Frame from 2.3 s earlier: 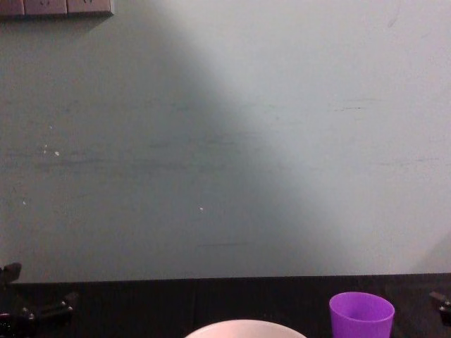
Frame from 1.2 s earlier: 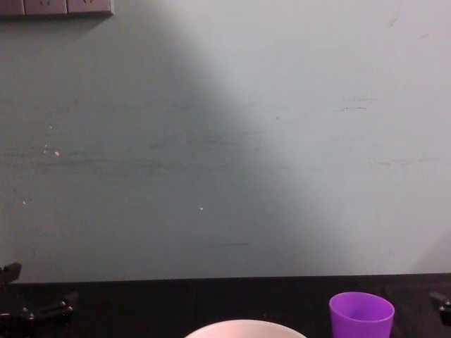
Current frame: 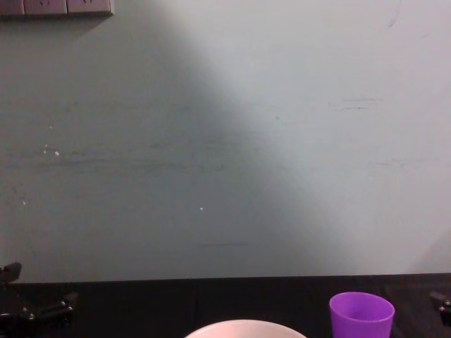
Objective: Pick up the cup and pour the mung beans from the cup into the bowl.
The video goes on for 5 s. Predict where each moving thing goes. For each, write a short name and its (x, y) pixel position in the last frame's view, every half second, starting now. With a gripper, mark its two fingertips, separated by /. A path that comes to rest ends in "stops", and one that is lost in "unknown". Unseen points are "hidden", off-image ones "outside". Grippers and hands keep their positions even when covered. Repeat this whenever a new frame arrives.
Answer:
purple plastic cup: (361, 332) (361, 332) (361, 332) (361, 332) (361, 332) (361, 332) (360, 330) (365, 315) (377, 292) (381, 284) (381, 284)
right gripper: (433, 298)/(450, 279) (435, 308)/(450, 287) outside outside (344, 337)/(389, 312) (326, 336)/(373, 308) (326, 331)/(372, 308) (334, 313)/(382, 293) (343, 286)/(394, 268) (345, 276)/(398, 261) (345, 276)/(397, 261)

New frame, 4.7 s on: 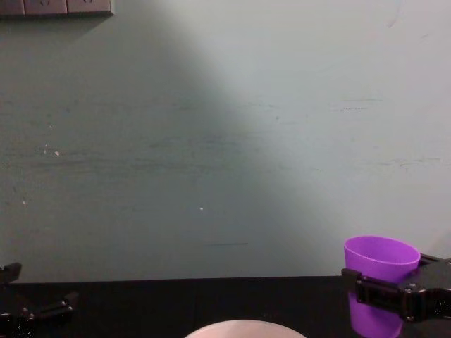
purple plastic cup: (381, 284) (381, 284) (381, 284) (381, 284) (381, 284) (381, 284) (381, 284) (381, 284) (381, 284) (381, 284) (364, 282)
right gripper: (345, 276)/(397, 261) (345, 276)/(397, 261) (345, 276)/(397, 261) (345, 276)/(397, 261) (345, 276)/(397, 261) (345, 276)/(397, 261) (345, 276)/(397, 261) (345, 276)/(397, 261) (345, 276)/(397, 261) (345, 276)/(397, 261) (329, 281)/(377, 253)

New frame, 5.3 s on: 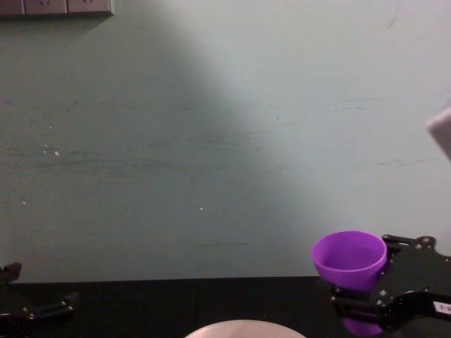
purple plastic cup: (354, 280) (331, 285) (309, 290) (288, 296) (279, 299) (276, 301) (275, 300) (274, 297) stops
mung beans: hidden hidden (310, 301) hidden (290, 308) (281, 316) (278, 317) (269, 320) (262, 322) (262, 325) (262, 328)
right gripper: (320, 284)/(365, 249) (302, 297)/(337, 252) (284, 310)/(309, 255) (272, 318)/(277, 258) (270, 322)/(265, 262) (271, 325)/(260, 266) (271, 325)/(257, 267) (271, 321)/(249, 268) (271, 319)/(241, 269) stops

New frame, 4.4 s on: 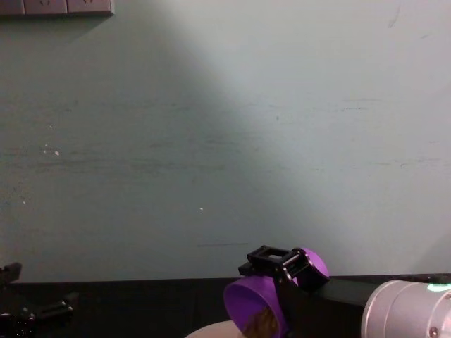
purple plastic cup: (272, 295) (272, 295) (271, 294) (270, 293) (269, 292) (264, 288) (259, 285) (273, 274) (311, 258) (348, 248) (363, 267)
right gripper: (271, 318)/(240, 270) (271, 318)/(239, 271) (271, 317)/(237, 271) (272, 316)/(236, 272) (272, 314)/(234, 272) (272, 310)/(225, 275) (272, 304)/(216, 279) (276, 297)/(236, 252) (298, 284)/(309, 230) (319, 266)/(361, 220) (327, 269)/(377, 239)

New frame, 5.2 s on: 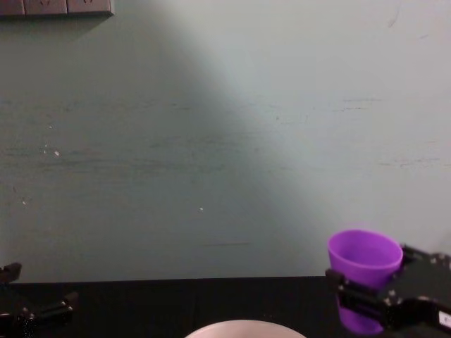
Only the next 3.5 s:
purple plastic cup: (364, 280) (364, 301) (364, 321) (364, 337) stops
right gripper: (328, 275)/(380, 252) (329, 292)/(379, 268) (329, 309)/(379, 283) (331, 311)/(380, 286) (345, 266)/(395, 246) (390, 267)/(440, 248) (400, 309)/(450, 290) (400, 310)/(450, 291)

